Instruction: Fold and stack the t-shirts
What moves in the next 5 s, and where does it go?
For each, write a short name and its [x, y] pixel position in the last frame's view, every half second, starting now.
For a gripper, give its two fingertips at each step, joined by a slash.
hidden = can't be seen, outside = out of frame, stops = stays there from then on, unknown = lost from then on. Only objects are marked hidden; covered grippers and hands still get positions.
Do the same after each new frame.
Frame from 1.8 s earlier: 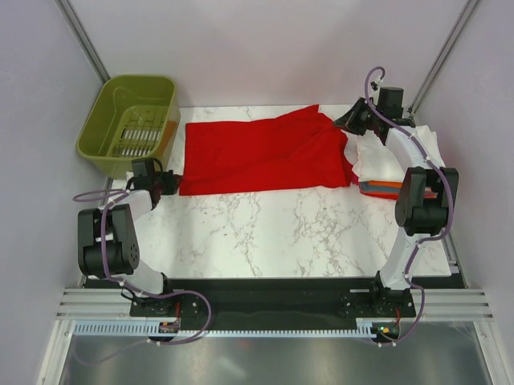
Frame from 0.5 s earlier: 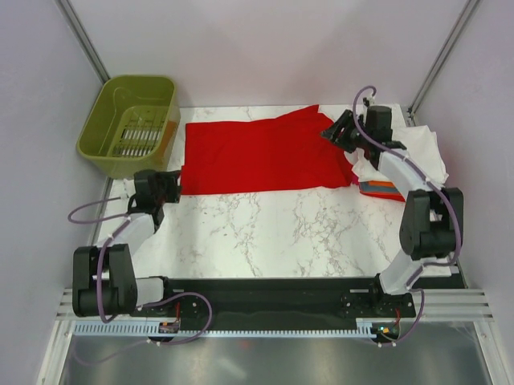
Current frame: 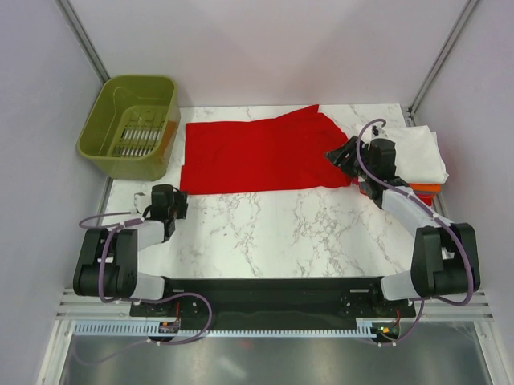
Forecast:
red t-shirt: [267, 154] [267, 154] [257, 159] [252, 162] [252, 162] [253, 163] [255, 166] stops
robot's left gripper: [185, 203]/[186, 192] [185, 192]/[185, 190] [169, 192]/[169, 192] [164, 201]/[164, 201] [164, 200]/[164, 200] [164, 202]/[164, 202] [164, 202]/[164, 202] [164, 206]/[164, 206] stops
robot's right gripper: [326, 155]/[335, 161] [330, 153]/[339, 159] [331, 168]/[342, 175] [320, 191]/[331, 196] [320, 181]/[331, 185] [329, 189]/[329, 189] [341, 192]/[341, 192] [338, 196]/[346, 199] [326, 197]/[331, 198] [337, 204]/[337, 204] [334, 190]/[341, 193]

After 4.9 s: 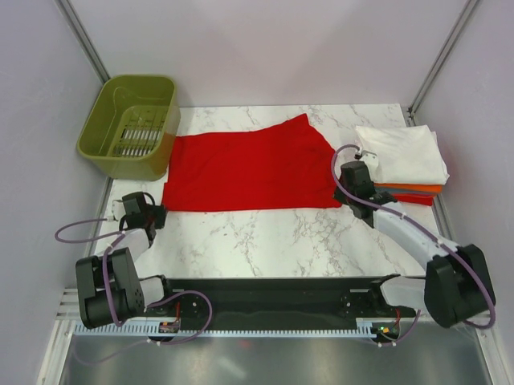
red t-shirt: [255, 168] [256, 168] [256, 168] [256, 169] [257, 167] [263, 162] [270, 158] [265, 164] [263, 103] [267, 93] [270, 157]
robot's left gripper: [165, 209]/[165, 209] [165, 210]/[165, 210] [166, 212]/[166, 212] [166, 213]/[166, 213] [165, 209]/[165, 209] [151, 175]/[151, 175] [111, 115]/[111, 115] [141, 135]/[141, 135] [146, 72]/[146, 72] [154, 79]/[154, 79] [175, 151]/[175, 151]
robot's right gripper: [337, 191]/[345, 193] [325, 205]/[332, 212] [323, 201]/[327, 208] [334, 201]/[335, 202] [342, 193]/[342, 193] [354, 152]/[354, 152] [407, 79]/[407, 79] [369, 84]/[369, 84] [365, 36]/[365, 36] [361, 60]/[361, 60] [350, 130]/[350, 130]

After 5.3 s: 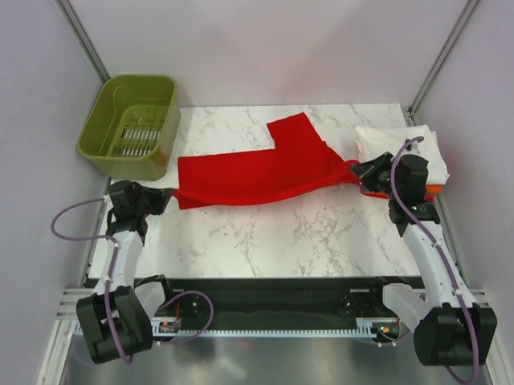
red t-shirt: [269, 168] [274, 187] [278, 197] [278, 197] [278, 197] [278, 197] [278, 196] [279, 195] stops
robot's left gripper: [172, 190]/[172, 190] [181, 223]/[181, 223] [177, 236]/[183, 214] [162, 198]/[175, 179] [182, 177]/[201, 162] [186, 166]/[205, 153] [188, 165]/[207, 152] [187, 162]/[206, 150] [190, 154]/[206, 145] stops
robot's right gripper: [351, 167]/[351, 167] [361, 217]/[361, 217] [362, 220]/[371, 229] [347, 174]/[356, 179] [320, 134]/[332, 137] [310, 124]/[322, 126] [311, 125]/[317, 127] [324, 125]/[324, 125] [331, 125]/[331, 125] stops

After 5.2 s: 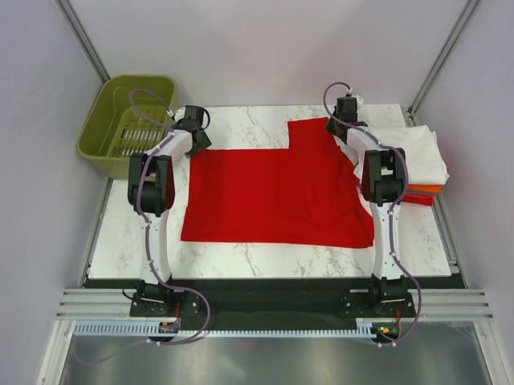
red t-shirt: [279, 192] [279, 192] [279, 192] [279, 193] [277, 195] [277, 197] [276, 198] [276, 203] [276, 207] stops
robot's left gripper: [193, 154]/[204, 148] [200, 152]/[202, 151] [200, 151]/[200, 151] [202, 150]/[202, 150] [195, 150]/[195, 150] [193, 151]/[193, 151] [196, 154]/[196, 154] [189, 159]/[189, 159] [191, 164]/[191, 164] [194, 172]/[194, 172] [189, 186]/[195, 184]
robot's right gripper: [331, 128]/[331, 128] [332, 131]/[332, 131] [330, 131]/[330, 131] [335, 122]/[335, 122] [338, 132]/[338, 132] [342, 138]/[342, 138] [351, 140]/[351, 140] [353, 149]/[353, 149] [353, 168]/[353, 168] [360, 179]/[360, 179] [357, 199]/[361, 201]

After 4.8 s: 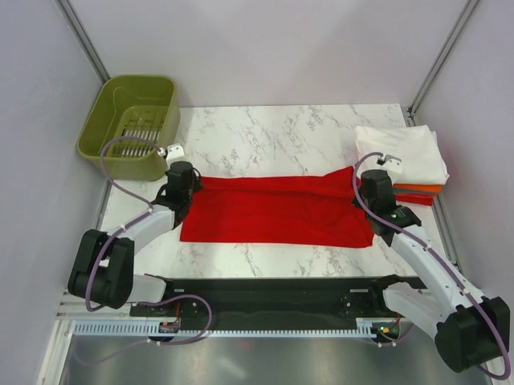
robot's left gripper: [191, 176]/[193, 176] [185, 192]/[192, 188] [204, 177]/[216, 172] [251, 171]/[263, 168] [248, 181]/[259, 177] [243, 177]/[253, 172] [246, 177]/[258, 174] [266, 178]/[278, 177] [276, 192]/[283, 192] stops
robot's right gripper: [360, 193]/[360, 193] [345, 203]/[357, 209] [327, 185]/[340, 189] [326, 177]/[337, 180] [331, 178]/[331, 178] [320, 191]/[320, 191] [312, 193]/[323, 195] [322, 174]/[332, 176] [322, 175]/[331, 176] [323, 179]/[323, 179] [306, 210]/[306, 210]

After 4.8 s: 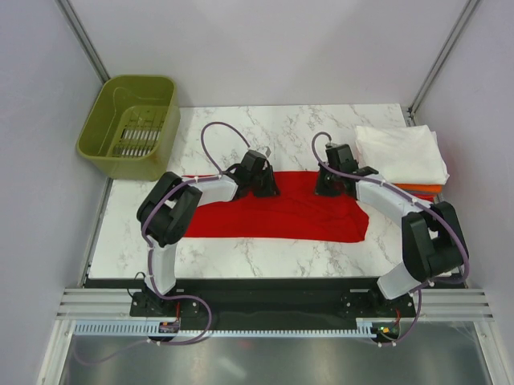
robot's left gripper: [277, 194]/[279, 193] [276, 193]/[279, 193] [270, 195]/[281, 195] [284, 218]/[294, 218] [287, 227]/[293, 227] [289, 232]/[292, 232] [293, 233]/[298, 233] [297, 232]/[299, 232] [297, 229]/[297, 229] [292, 229]/[292, 229] [282, 227]/[288, 226]
robot's right gripper: [314, 193]/[314, 193] [293, 216]/[302, 219] [320, 205]/[327, 206] [340, 222]/[346, 224] [340, 230]/[343, 231] [340, 230]/[340, 230] [340, 229]/[340, 229] [340, 230]/[340, 230] [339, 229]/[339, 229] [335, 234]/[336, 235] [338, 219]/[346, 223]

